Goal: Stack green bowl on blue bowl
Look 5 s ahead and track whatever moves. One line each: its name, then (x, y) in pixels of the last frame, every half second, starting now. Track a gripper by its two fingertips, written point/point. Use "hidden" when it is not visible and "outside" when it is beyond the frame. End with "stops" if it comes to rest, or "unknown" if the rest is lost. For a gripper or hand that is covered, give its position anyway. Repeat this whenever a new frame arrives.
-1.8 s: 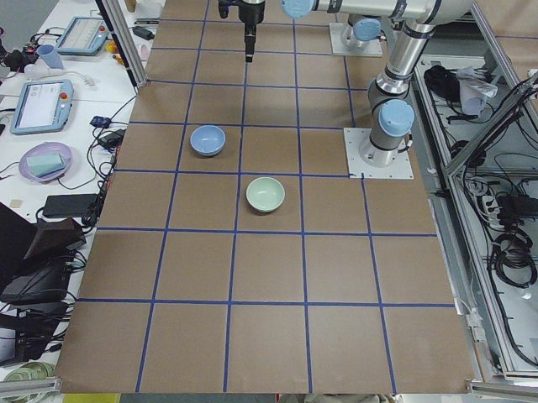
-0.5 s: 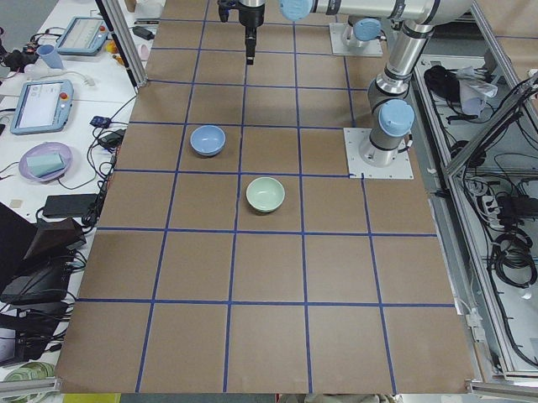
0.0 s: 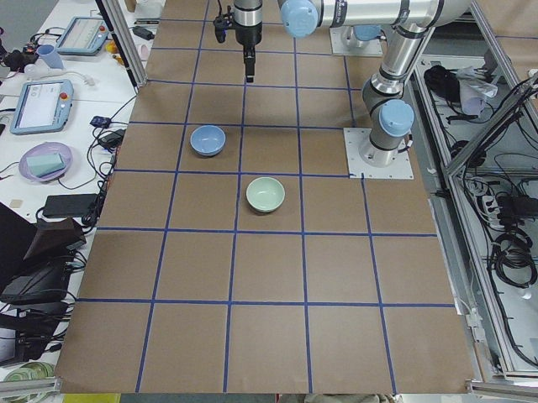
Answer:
robot's left gripper: (250, 85)/(249, 67) (258, 131)/(257, 109) (264, 177)/(265, 154) (266, 208)/(268, 185) (267, 218)/(268, 195) (270, 220)/(271, 197) (270, 221)/(271, 199) (269, 220)/(270, 202) (269, 215)/(270, 210) stops

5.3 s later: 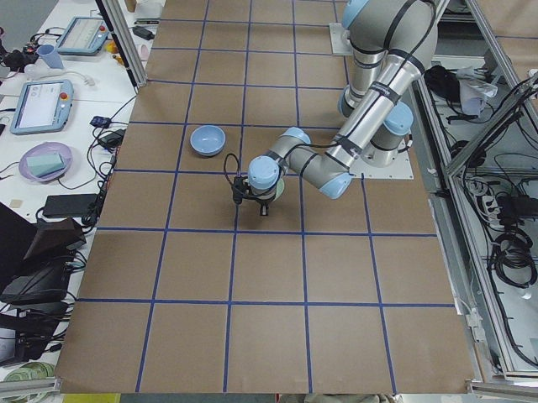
green bowl: (265, 187) (247, 176) (232, 161) (217, 145) (207, 136) (205, 135) (206, 138) stops
robot's left gripper: (265, 204)/(265, 202) (248, 193)/(248, 191) (226, 170)/(226, 168) (214, 153)/(213, 151) (209, 149)/(208, 147) (207, 149)/(206, 147) (208, 152)/(206, 144) (209, 154)/(205, 132) (210, 127)/(207, 106) (222, 86)/(223, 69) (246, 62)/(246, 45)

